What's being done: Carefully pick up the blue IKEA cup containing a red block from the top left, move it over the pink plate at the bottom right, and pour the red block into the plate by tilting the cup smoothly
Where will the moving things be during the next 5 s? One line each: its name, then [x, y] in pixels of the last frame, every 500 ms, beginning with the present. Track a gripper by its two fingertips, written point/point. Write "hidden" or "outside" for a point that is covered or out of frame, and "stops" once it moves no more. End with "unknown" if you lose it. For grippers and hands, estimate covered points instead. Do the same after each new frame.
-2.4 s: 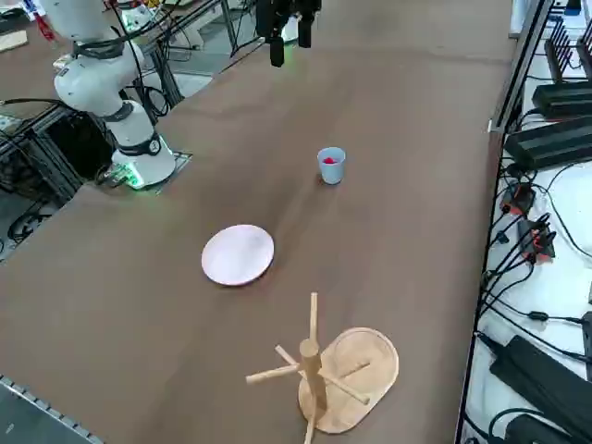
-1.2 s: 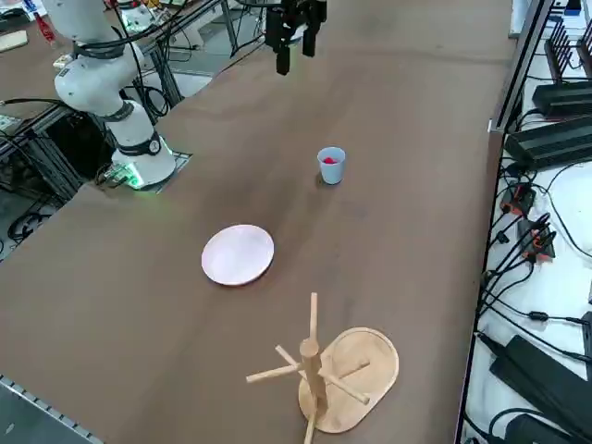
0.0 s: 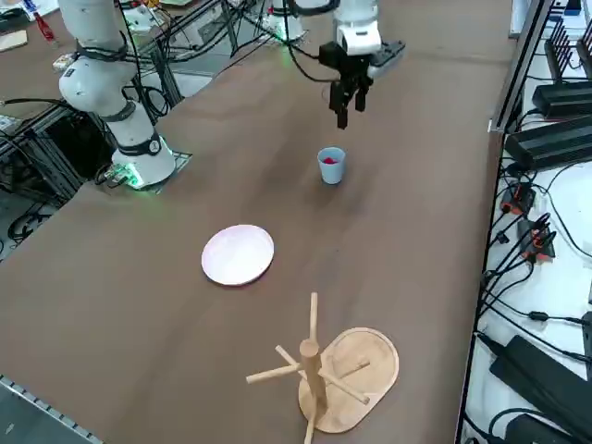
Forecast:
gripper: [342, 127]/[361, 110] [338, 142]/[354, 125] [333, 145]/[349, 129] [329, 151]/[345, 135] [329, 150]/[344, 134] [330, 152]/[345, 136] [331, 158]/[346, 142] [332, 160]/[346, 146] [333, 161]/[344, 150] [335, 162]/[341, 156] [338, 159]/[338, 159]

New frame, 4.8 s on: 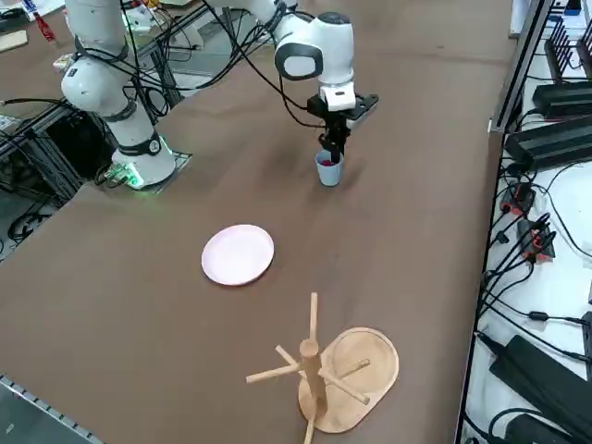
blue cup: [328, 167] [330, 167] [322, 161] [312, 152] [291, 165] [270, 178] [249, 191] [245, 197] hidden hidden hidden
red block: [327, 166] [330, 168] [324, 162] [314, 154] [293, 167] [272, 181] [252, 194] [248, 199] hidden hidden hidden
gripper: [337, 161]/[339, 159] [338, 159]/[338, 159] [331, 157]/[331, 157] [319, 144]/[319, 144] [300, 147]/[301, 146] [277, 163]/[278, 162] [260, 181]/[260, 181] [254, 188]/[255, 187] [247, 187]/[247, 186] [245, 187]/[245, 186] [238, 189]/[238, 188]

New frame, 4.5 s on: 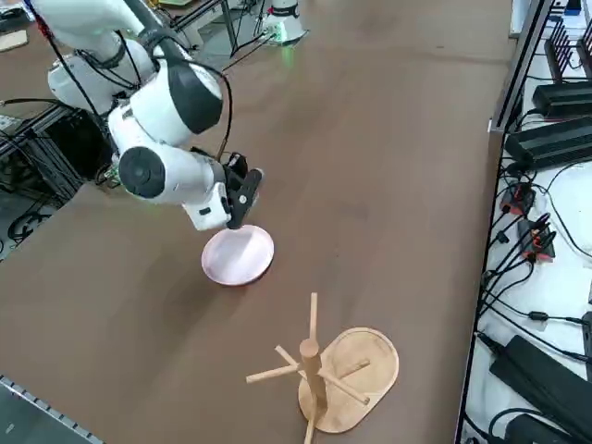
blue cup: hidden hidden hidden [236, 193] [237, 192] [233, 190] [228, 188] [223, 186] [237, 200] [248, 211] hidden
red block: hidden hidden hidden [234, 197] [235, 197] [232, 210] [229, 228] [226, 245] [236, 253] [243, 258] [243, 258]
gripper: [245, 187]/[245, 186] [238, 189]/[238, 188] [234, 184]/[234, 183] [228, 183]/[227, 182] [229, 183]/[229, 182] [224, 181]/[224, 180] [219, 180]/[219, 179] [214, 181]/[213, 181] [223, 190]/[223, 189] [249, 200]/[249, 199] [270, 184]/[270, 183]

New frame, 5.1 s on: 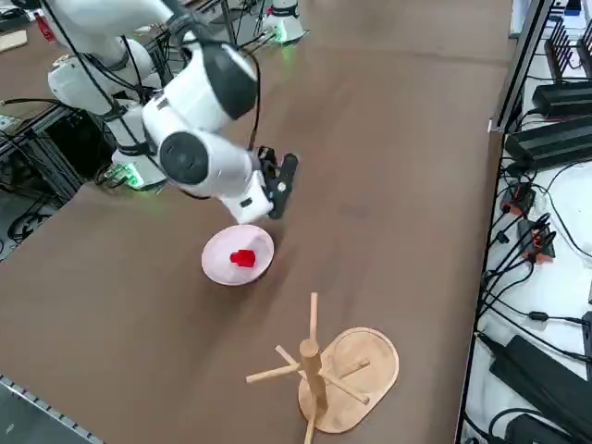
blue cup: hidden hidden [303, 154] [313, 141] [323, 130] [329, 144] [335, 158] [337, 165] stops
gripper: [274, 185]/[274, 184] [288, 172]/[288, 171] [307, 149]/[307, 148] [324, 123]/[325, 122] [333, 121]/[333, 121] [345, 141]/[346, 141] [346, 156]/[347, 155] [347, 159]/[348, 158] [341, 163]/[353, 158] [349, 157]/[364, 151] [359, 128]/[386, 115]

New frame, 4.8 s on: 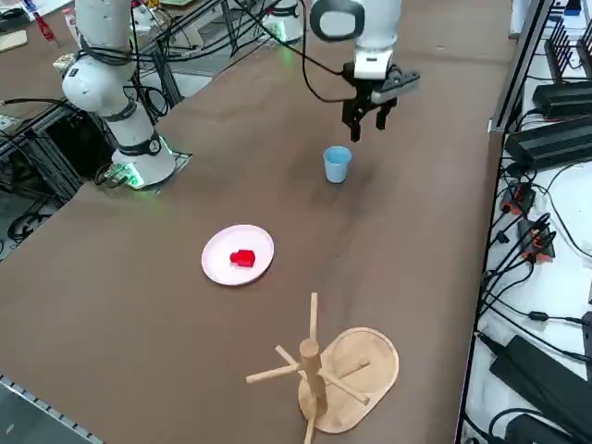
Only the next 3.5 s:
gripper: [355, 141]/[380, 130] [358, 127]/[382, 110] [320, 117]/[342, 95] [294, 85]/[321, 65] [278, 72]/[305, 54] [265, 51]/[293, 34] [264, 62]/[289, 43] [264, 62]/[289, 43]

